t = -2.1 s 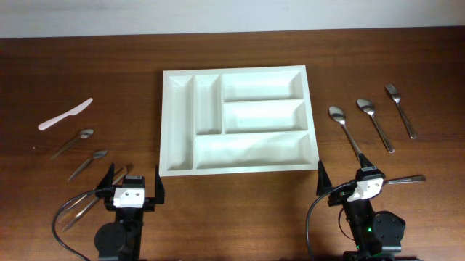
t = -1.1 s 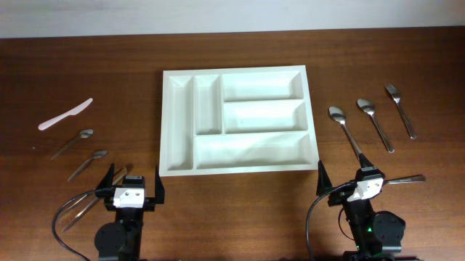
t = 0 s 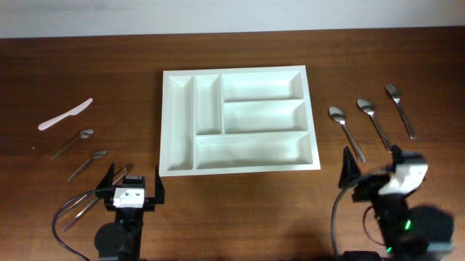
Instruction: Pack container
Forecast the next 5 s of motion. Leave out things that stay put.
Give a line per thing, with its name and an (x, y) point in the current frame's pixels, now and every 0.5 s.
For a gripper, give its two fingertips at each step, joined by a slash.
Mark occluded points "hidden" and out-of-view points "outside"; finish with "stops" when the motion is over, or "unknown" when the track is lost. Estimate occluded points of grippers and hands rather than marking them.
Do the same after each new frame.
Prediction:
robot's right gripper: (346, 147)/(391, 145) (334, 110)/(373, 112) (332, 119)/(369, 115) (331, 133)/(362, 123) (339, 136)/(368, 129) (332, 139)/(361, 130) (333, 142)/(361, 133) (333, 145)/(361, 137) (333, 141)/(361, 132) stops

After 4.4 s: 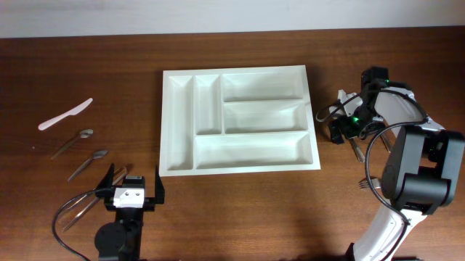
large metal spoon: (347, 133) (347, 133) (347, 133) (347, 133) (347, 133) (347, 133) (347, 133) (347, 114) (320, 89) (284, 78) (266, 67)
robot's right gripper: (333, 140)/(361, 132) (332, 141)/(361, 133) (335, 138)/(359, 132) (337, 133)/(355, 128) (341, 132)/(350, 129) (344, 132)/(347, 131) (345, 131)/(346, 131) (345, 116)/(345, 116) (324, 79)/(324, 78) (273, 79)/(273, 79) (265, 60)/(265, 61)

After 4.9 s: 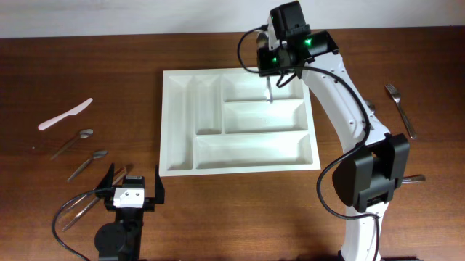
large metal spoon: (265, 67) (271, 65) (268, 78) (266, 90) (264, 96) stops
robot's right gripper: (265, 63)/(265, 63) (270, 65)/(270, 65) (270, 78)/(270, 78) (268, 89)/(268, 91) (263, 67)/(265, 87) (296, 39)/(322, 58) (346, 85)/(378, 83) (362, 95)/(396, 86) (365, 112)/(395, 102) (357, 133)/(385, 126) (362, 131)/(391, 124)

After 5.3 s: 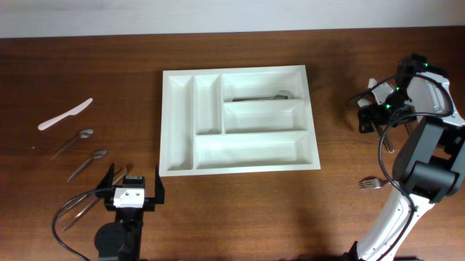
large metal spoon: (376, 125) (376, 125) (376, 125) (376, 125) (373, 125) (373, 123) (364, 111) (348, 74) (320, 54) (282, 62) (275, 70)
robot's right gripper: (361, 131)/(390, 124) (360, 133)/(388, 126) (361, 133)/(389, 125) (364, 132)/(384, 127) (371, 129)/(376, 127) (375, 125)/(375, 125) (368, 119)/(368, 119) (351, 67)/(351, 68) (309, 53)/(309, 54) (276, 67)/(276, 67) (275, 74)/(275, 74)

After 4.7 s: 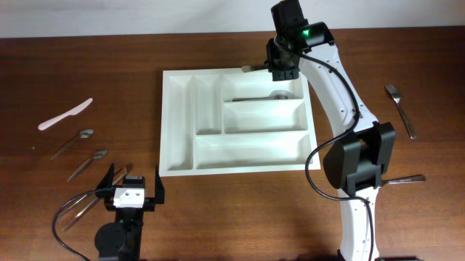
large metal spoon: (275, 66) (274, 73) (263, 80) (262, 91) stops
robot's right gripper: (274, 66)/(274, 67) (274, 76)/(274, 76) (261, 80)/(261, 81) (260, 77)/(261, 85) (289, 49)/(306, 74) (357, 66)/(391, 67) (391, 95)/(423, 88) (385, 110)/(415, 103) (389, 116)/(418, 110) (385, 119)/(414, 113) (384, 119)/(412, 114)

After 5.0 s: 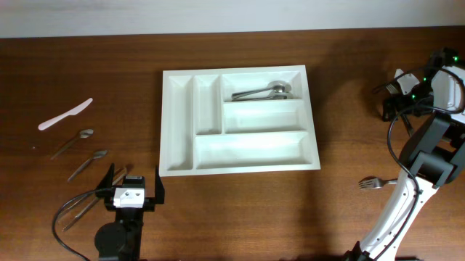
metal fork: (401, 111) (398, 111) (397, 110) (393, 101) (367, 63) (316, 57) (290, 77) (270, 95) (271, 106) (265, 114) (258, 120)
robot's right gripper: (384, 119)/(412, 114) (392, 117)/(403, 115) (397, 116)/(398, 115) (397, 109)/(398, 109) (362, 59)/(362, 59) (300, 62)/(300, 62) (266, 85)/(266, 86) (268, 97)/(268, 98) (268, 110)/(269, 110) (262, 109)/(264, 115) (270, 95)/(285, 119)

